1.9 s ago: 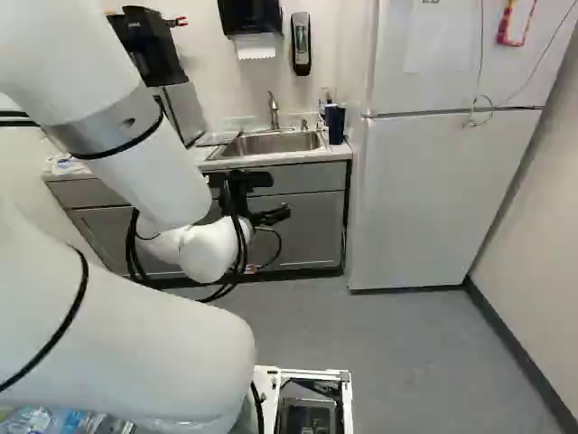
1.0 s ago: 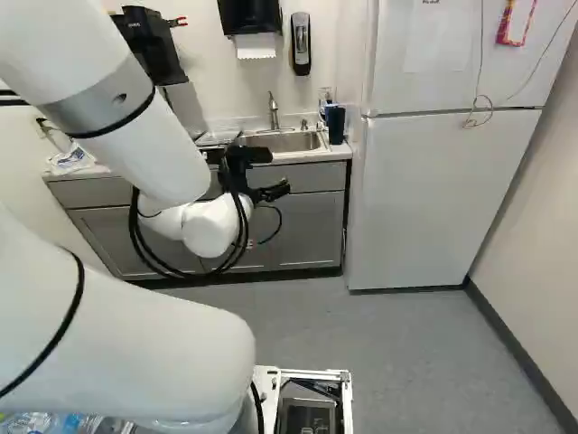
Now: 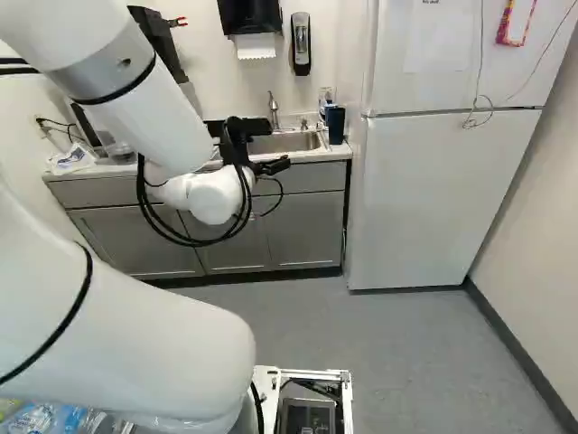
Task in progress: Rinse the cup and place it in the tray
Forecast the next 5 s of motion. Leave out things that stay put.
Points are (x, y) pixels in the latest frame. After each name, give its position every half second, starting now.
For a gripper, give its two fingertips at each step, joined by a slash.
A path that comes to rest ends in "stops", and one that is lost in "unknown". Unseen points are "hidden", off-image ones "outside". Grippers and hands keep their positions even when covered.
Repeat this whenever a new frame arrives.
robot gripper: (286, 157)/(243, 156) (286, 146)/(243, 144) (286, 138)/(243, 137) (287, 130)/(244, 127) (287, 122)/(244, 119) (287, 114)/(244, 111) (287, 106)/(244, 103) (287, 97)/(244, 95) (287, 89)/(244, 87) stops

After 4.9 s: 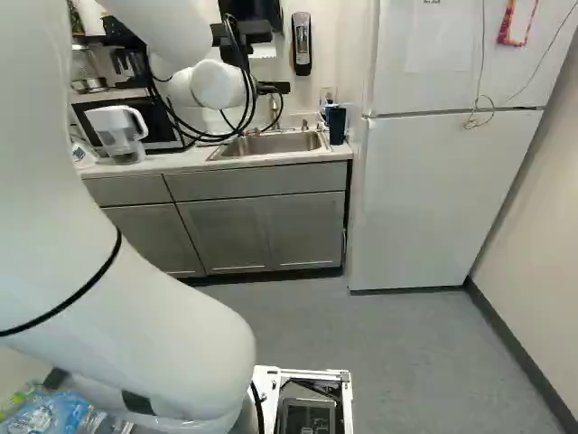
metal faucet lever: (272, 97) (270, 97) (271, 96) (273, 96) (263, 97) (249, 99) (245, 101) stops

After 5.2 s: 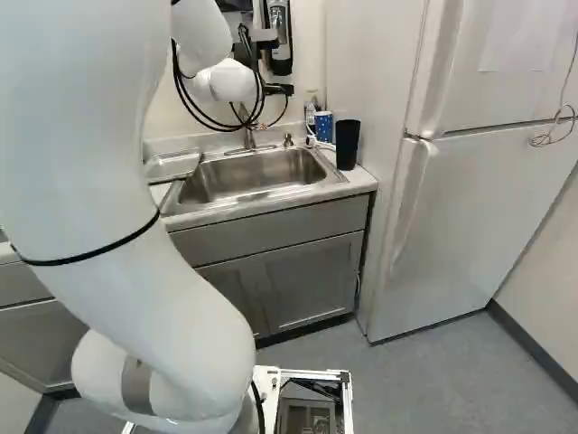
robot gripper: (291, 89)/(252, 88) (289, 93)/(251, 90) (286, 95)/(250, 91) (282, 95)/(247, 91) (278, 94)/(243, 91) (275, 94)/(241, 91) (274, 93)/(238, 90) (272, 92)/(236, 89) (271, 94)/(233, 90) (270, 96)/(231, 91) (268, 99)/(228, 93)

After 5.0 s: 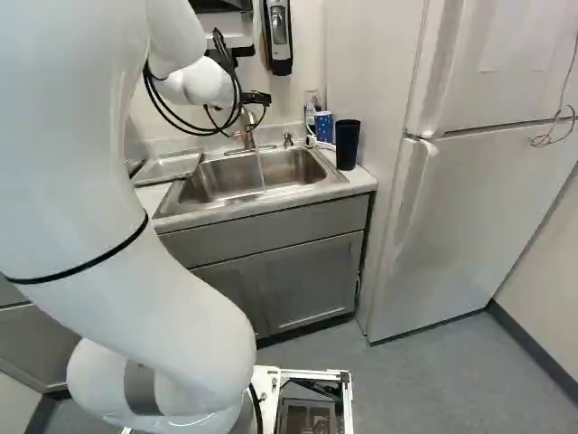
robot gripper: (268, 99)/(228, 93) (266, 101)/(226, 96) (266, 103)/(225, 98) (269, 107)/(227, 99) (270, 109)/(228, 99) (271, 113)/(228, 100) (269, 127)/(228, 109) (267, 137)/(227, 117) (267, 138)/(228, 117) (266, 141)/(228, 116) (264, 143)/(229, 115)

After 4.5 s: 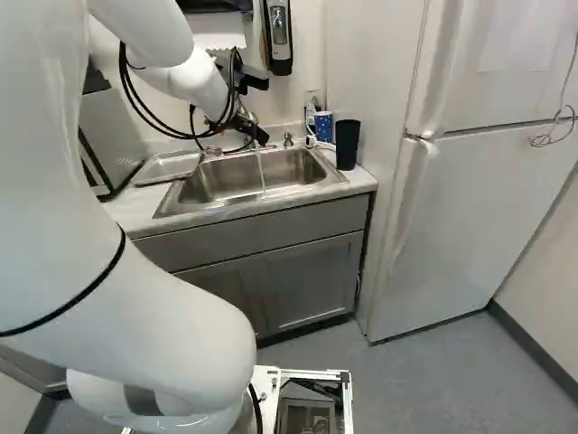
robot gripper: (266, 141)/(228, 116) (264, 143)/(229, 115) (263, 145)/(230, 114) (263, 145)/(230, 114) (263, 145)/(231, 113) (264, 144)/(231, 112) (263, 146)/(233, 112) (261, 148)/(237, 110) (264, 148)/(243, 109) (271, 147)/(250, 108) (277, 146)/(257, 107)

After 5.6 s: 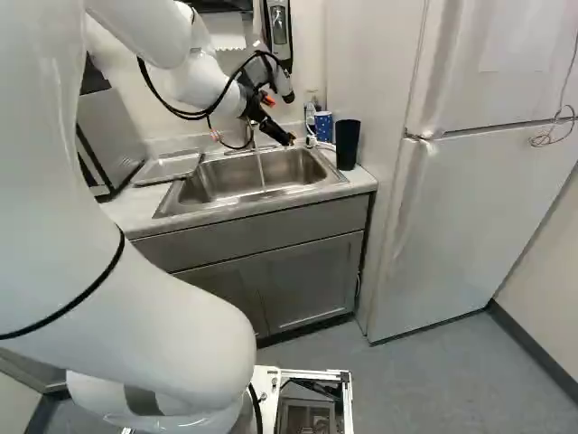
robot gripper: (292, 141)/(270, 101) (306, 132)/(277, 102) (310, 127)/(280, 103) (315, 121)/(283, 104) (319, 116)/(285, 105) (323, 126)/(291, 115) (331, 135)/(299, 125) (337, 141)/(307, 129) (342, 143)/(312, 131) (347, 144)/(318, 133) (353, 145)/(325, 133)

